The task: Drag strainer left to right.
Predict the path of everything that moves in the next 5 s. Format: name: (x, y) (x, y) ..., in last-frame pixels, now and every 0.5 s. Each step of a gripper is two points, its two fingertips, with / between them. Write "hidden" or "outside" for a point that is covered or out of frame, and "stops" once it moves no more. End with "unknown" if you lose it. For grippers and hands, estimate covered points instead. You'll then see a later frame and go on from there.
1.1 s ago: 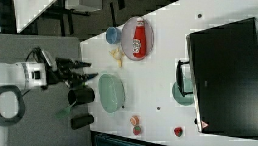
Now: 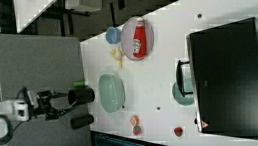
green oval strainer: (111, 93) (111, 93) (111, 93) (111, 93) (111, 93) (113, 93) (116, 93) (123, 92) (131, 91) (138, 89) (146, 88)
black robot gripper: (67, 95)/(74, 108) (83, 91)/(88, 105) (98, 88)/(101, 101) (113, 84)/(115, 98) (114, 82)/(117, 97) (115, 83)/(118, 99) (120, 83)/(122, 99) (128, 81)/(129, 98) (136, 79)/(137, 97) (145, 78)/(146, 96) (155, 77)/(155, 96)

